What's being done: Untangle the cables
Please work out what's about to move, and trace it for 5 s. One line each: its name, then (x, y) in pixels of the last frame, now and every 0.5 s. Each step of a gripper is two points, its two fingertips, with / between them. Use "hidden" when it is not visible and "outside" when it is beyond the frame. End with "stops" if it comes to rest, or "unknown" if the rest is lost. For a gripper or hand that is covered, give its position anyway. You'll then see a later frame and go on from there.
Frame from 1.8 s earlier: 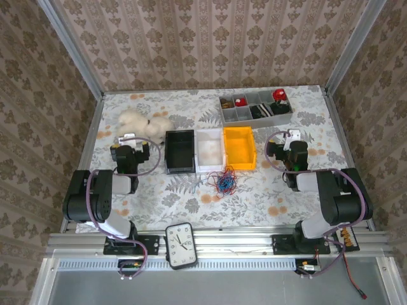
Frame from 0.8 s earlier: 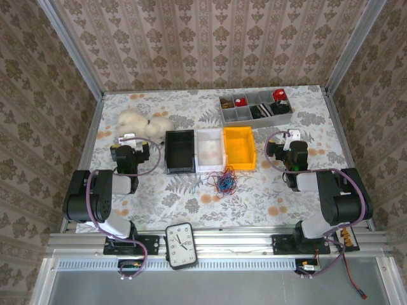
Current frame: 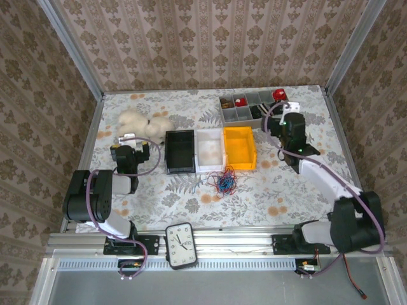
blue cable: (219, 183) (219, 183) (221, 183) (222, 183) (225, 181) (227, 179) (227, 178) (231, 168) (235, 160) stops
blue cable: (225, 183) (225, 183) (226, 183) (227, 183) (229, 181) (231, 179) (232, 179) (239, 173) (250, 168) (255, 171) (251, 171)
red cable: (223, 180) (223, 180) (223, 180) (224, 180) (227, 178) (229, 176) (229, 176) (232, 172) (241, 171) (247, 174) (243, 172)
red cable: (226, 184) (226, 184) (226, 183) (227, 183) (229, 182) (231, 180) (231, 180) (235, 177) (242, 177) (248, 181) (250, 180)
black cable: (225, 182) (225, 182) (226, 182) (227, 182) (230, 181) (233, 179) (233, 179) (238, 175) (249, 172) (255, 175) (252, 174)
robot's left gripper: (119, 145)/(141, 143) (121, 126)/(146, 121) (181, 156)/(204, 160) (184, 169)/(203, 176) (194, 175)/(207, 182) (203, 178)/(208, 182) (209, 177)/(209, 178) (208, 158)/(208, 158) (199, 145)/(199, 145) (193, 132)/(194, 132) (217, 131)/(217, 131)
robot's right gripper: (268, 117)/(291, 118) (229, 163)/(250, 156) (223, 187)/(241, 178) (223, 193)/(238, 186) (231, 187)/(246, 183) (233, 184)/(248, 181) (231, 182)/(249, 179) (238, 180)/(250, 181) (256, 176)/(264, 180) (271, 177)/(277, 182) (262, 163)/(276, 171)

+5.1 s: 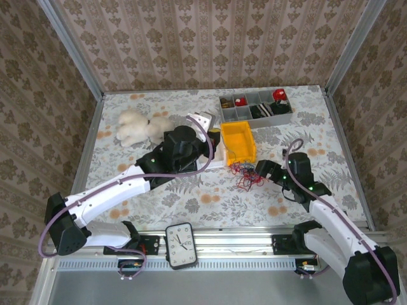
blue cable: (237, 158) (233, 151) (212, 140) (180, 136) (156, 136) (137, 132) (161, 114) (184, 141) (179, 132) (179, 146) (181, 148)
blue cable: (251, 171) (252, 168) (246, 162) (235, 159) (218, 157) (211, 160) (214, 156) stops
red cable: (242, 172) (245, 170) (249, 173) (252, 174) stops
red cable: (251, 180) (253, 180) (258, 181) (262, 182) stops
black cable: (251, 174) (254, 173) (258, 173) (262, 173) stops
robot's left gripper: (218, 131)/(218, 131) (203, 123)/(204, 123) (164, 115)/(164, 115) (128, 112)/(128, 112) (83, 106)/(83, 106) (33, 91)/(33, 91) (86, 66)/(87, 66) (152, 91)/(152, 91) (159, 105)/(159, 105) (167, 121)/(168, 121) (172, 138)/(173, 138)
robot's right gripper: (258, 165)/(273, 172) (250, 167)/(263, 171) (261, 172)/(269, 176) (265, 173)/(273, 178) (267, 174)/(274, 178) (269, 173)/(276, 179) (267, 171)/(274, 176) (269, 167)/(276, 171) stops

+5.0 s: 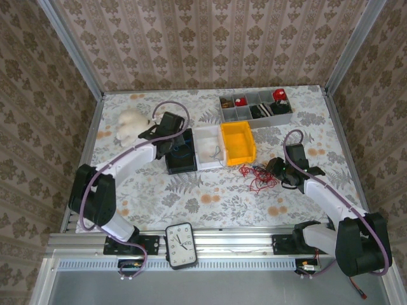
blue cable: (181, 148) (181, 148) (185, 146) (190, 144) (191, 144) (189, 145) (187, 146) (187, 146) (185, 146) (180, 146) (179, 149)
robot's left gripper: (172, 138)/(172, 138) (167, 140)/(183, 134) (167, 136)/(179, 131) (169, 140)/(177, 138) (163, 134)/(172, 129) (152, 146)/(161, 141) (151, 153)/(160, 148) (151, 153)/(161, 147) (153, 153)/(162, 147) (149, 152)/(158, 146) (141, 159)/(150, 153)
robot's right gripper: (270, 166)/(278, 171) (271, 166)/(278, 171) (271, 166)/(278, 170) (270, 166)/(278, 171) (261, 155)/(275, 158) (208, 148)/(219, 147) (204, 144)/(214, 142) (206, 145)/(213, 142) (214, 142)/(214, 142) (197, 135)/(197, 135) (182, 150)/(182, 150)

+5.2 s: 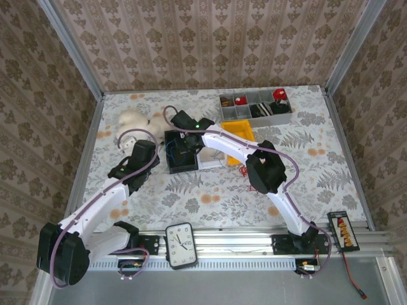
blue cable: (179, 151) (185, 155) stops
blue cable: (216, 154) (219, 153) hidden (220, 153) (220, 153) (220, 153) (220, 153) (221, 154) (223, 154) (228, 152) (244, 142)
robot's left gripper: (140, 160)/(149, 153) (144, 158)/(153, 152) (158, 156)/(167, 152) (164, 154)/(173, 150) stops
robot's right gripper: (184, 148)/(185, 148) (182, 139)/(193, 137) (203, 148)/(215, 146) (230, 159)/(241, 159) (239, 160)/(247, 163) (238, 159)/(243, 162) (239, 162)/(244, 165) (238, 163)/(240, 164) (244, 156)/(244, 156) (249, 140)/(249, 140) (244, 121)/(244, 121)

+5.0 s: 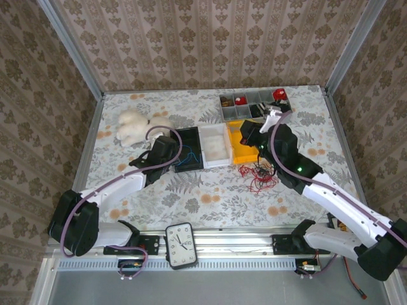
blue cable: (244, 142) (210, 140) (183, 140) (184, 149) (186, 145) stops
red cable: (254, 174) (254, 174) (254, 174) (254, 174) (254, 174) (251, 174) (248, 173) (245, 172) (236, 175) stops
red cable: (263, 182) (263, 182) (263, 182) (263, 182) (263, 182) (261, 182) (259, 181) (257, 181) (243, 182) (244, 181) (250, 178)
black cable: (263, 174) (263, 174) (263, 174) (263, 174) (263, 174) (260, 174) (258, 174) (255, 173) (240, 174) (242, 173) (247, 171)
robot's left gripper: (166, 155)/(175, 152) (143, 162)/(152, 155) (136, 166)/(145, 159) (140, 167)/(149, 160) (153, 159)/(162, 154) (186, 149)/(197, 149) (213, 153)/(224, 158) (212, 155)/(222, 161) (210, 161)/(219, 169) (225, 171)/(231, 179) (236, 173)/(241, 180)
robot's right gripper: (244, 121)/(244, 121) (204, 121)/(204, 121) (187, 128)/(187, 128) (183, 138)/(187, 138) (207, 129)/(221, 129) (257, 148)/(269, 153) (261, 165)/(266, 168) (247, 168)/(247, 168) (236, 157)/(236, 157) (243, 154)/(243, 154) (250, 152)/(250, 152)

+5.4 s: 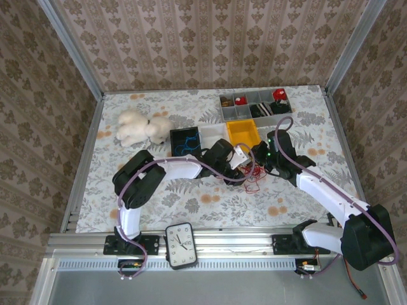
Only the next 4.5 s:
red cable: (240, 175) (241, 174) (242, 176) (236, 177) (222, 176) (212, 177) (216, 182) stops
red cable: (254, 177) (255, 173) (255, 171) (255, 171) (260, 177) (265, 181) (265, 182) (256, 181) (241, 179) (226, 177)
black cable: (252, 170) (253, 168) (254, 167) (258, 168) (268, 174) (276, 179) (275, 180) (273, 179) stops
robot's left gripper: (240, 173)/(245, 179) (244, 167)/(249, 173) (247, 170)/(247, 170) (223, 169)/(223, 169) (194, 167)/(194, 167) (199, 177)/(204, 180) (243, 161)/(252, 176) (258, 170)/(263, 181) (243, 177)/(243, 178) (200, 165)/(200, 165)
robot's right gripper: (251, 152)/(251, 152) (252, 150)/(252, 150) (254, 149)/(254, 149) (272, 155)/(272, 155) (288, 167)/(288, 167) (286, 164)/(286, 164) (277, 163)/(277, 163) stops

